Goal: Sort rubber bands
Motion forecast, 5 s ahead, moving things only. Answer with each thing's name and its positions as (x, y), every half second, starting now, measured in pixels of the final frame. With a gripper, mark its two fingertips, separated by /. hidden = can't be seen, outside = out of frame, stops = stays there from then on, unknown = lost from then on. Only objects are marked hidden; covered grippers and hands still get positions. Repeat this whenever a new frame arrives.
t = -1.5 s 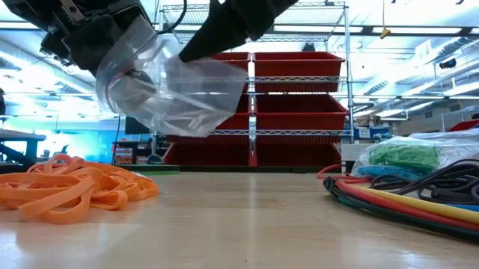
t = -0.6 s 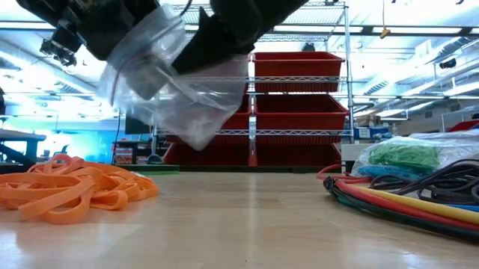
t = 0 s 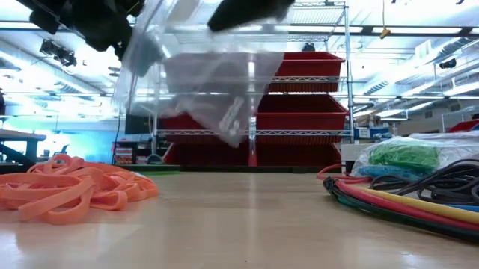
clear plastic zip bag: (201, 60) (213, 37) (226, 14) (228, 6) (225, 5) (226, 13) (232, 35) (236, 75) (216, 108) stops
robot's left gripper: (160, 56)/(141, 38) (165, 44)/(147, 27) (146, 29)/(123, 8) (152, 0)/outside outside outside outside (169, 41)/(168, 41) (164, 82)/(164, 82) (169, 60)/(168, 60) (167, 63)/(166, 63)
robot's right gripper: (212, 25)/(212, 25) outside outside outside outside outside outside/(273, 6) (290, 3)/(296, 14) outside/(262, 10) (224, 26)/(231, 41) (208, 37)/(214, 50)

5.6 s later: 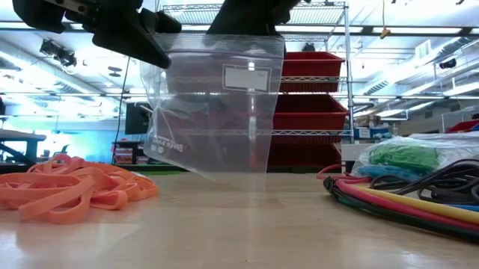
clear plastic zip bag: (216, 106) (219, 103) (217, 112) (222, 108) (221, 109) (221, 110) (221, 117) (223, 133) (224, 134) (228, 130) (233, 125)
robot's left gripper: (166, 63)/(166, 63) (171, 63)/(171, 63) (169, 77)/(168, 77) (175, 70)/(175, 70) (184, 66)/(184, 66) (186, 73)/(186, 73) (179, 85)/(179, 85) (174, 115)/(174, 115) (180, 109)/(180, 109) (182, 105)/(182, 105) (188, 97)/(188, 97)
robot's right gripper: (206, 44)/(212, 54) (204, 52)/(210, 62) (199, 45)/(204, 56) (204, 52)/(209, 61) (209, 56)/(215, 65) (219, 56)/(223, 65) (215, 51)/(220, 61) (224, 63)/(229, 72) (232, 91)/(237, 99) (226, 88)/(231, 96) (227, 97)/(232, 103)

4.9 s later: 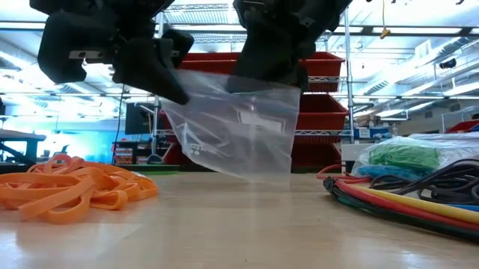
clear plastic zip bag: (234, 126) (231, 123) (227, 127) (223, 131) (221, 129) (220, 128) (225, 126) (227, 120) (229, 116) (232, 114) (235, 113)
robot's left gripper: (186, 100)/(186, 100) (189, 92)/(189, 92) (181, 105)/(181, 105) (180, 105)/(180, 106) (181, 104)/(181, 105) (189, 97)/(188, 97) (197, 88)/(196, 89) (204, 75)/(204, 75) (211, 64)/(210, 64) (209, 66)/(208, 66) (205, 72)/(204, 72)
robot's right gripper: (228, 92)/(233, 99) (223, 127)/(229, 132) (220, 121)/(221, 122) (222, 122)/(223, 123) (210, 108)/(211, 109) (195, 91)/(196, 92) (193, 88)/(194, 90) (187, 81)/(188, 82) (186, 78)/(187, 80) (167, 49)/(168, 51) (212, 85)/(212, 85)

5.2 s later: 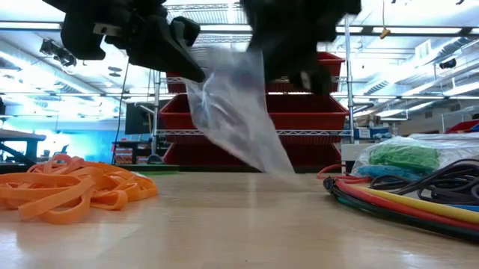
clear plastic zip bag: (236, 112) (238, 120) (241, 118) (247, 116) (248, 108) (252, 101) (257, 94) (257, 94) (256, 103) (258, 114) (252, 113)
robot's left gripper: (203, 77)/(202, 77) (197, 89)/(196, 89) (196, 89)/(195, 89) (199, 82)/(198, 82) (205, 63)/(204, 63) (205, 69)/(205, 69) (209, 69)/(209, 69) (214, 57)/(213, 56) (209, 56)/(207, 55) (215, 69)/(203, 76) (228, 25)/(209, 35)
robot's right gripper: (236, 82)/(238, 86) (227, 49)/(241, 71) (238, 59)/(249, 75) (244, 68)/(254, 81) (251, 76)/(260, 86) (250, 67)/(256, 74) (246, 61)/(256, 75) (261, 81)/(264, 84) (256, 87)/(256, 87) (266, 92)/(266, 92) (263, 91)/(263, 91)

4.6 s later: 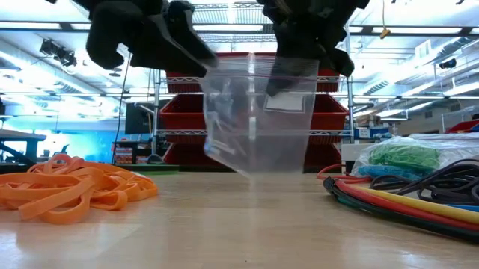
clear plastic zip bag: (258, 116) (251, 112) (245, 113) (249, 115) (241, 119) (240, 116) (243, 97) (234, 87) (244, 99) stops
robot's left gripper: (217, 62)/(205, 73) (230, 33)/(214, 42) (237, 66)/(219, 76) (231, 91)/(223, 97) (216, 101)/(215, 101) (212, 101)/(211, 101) (223, 49)/(214, 45) outside (118, 120)/(92, 115) (128, 159)/(108, 155) (144, 188)/(136, 188)
robot's right gripper: (270, 94)/(270, 94) (258, 89)/(258, 89) (245, 81)/(245, 81) (245, 81)/(245, 81) (258, 92)/(258, 92) (261, 84)/(261, 84) (258, 80)/(258, 80) (259, 83)/(259, 83) stops

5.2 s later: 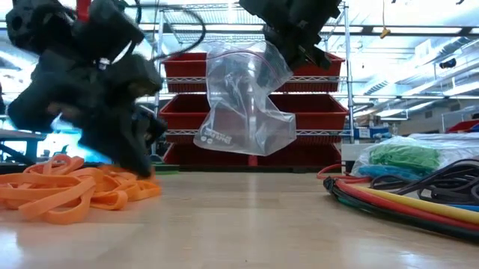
orange rubber band: (136, 177) (137, 143) (138, 109) (148, 120) (216, 185) (216, 185) (221, 185) (214, 182) (201, 106) (198, 27) (232, 26)
orange rubber band: (138, 184) (160, 185) (181, 186) stops
orange rubber band: (115, 173) (129, 156) (142, 140) (130, 149) (142, 176) stops
robot's left gripper: (148, 175)/(147, 175) (164, 85)/(163, 85) (151, 101)/(150, 101) (153, 115)/(149, 114) (155, 115)/(155, 115) (179, 133)/(167, 131) (210, 184)/(195, 188) (192, 173)/(192, 173) (184, 108)/(184, 108) (200, 12)/(200, 12) (225, 20)/(225, 20)

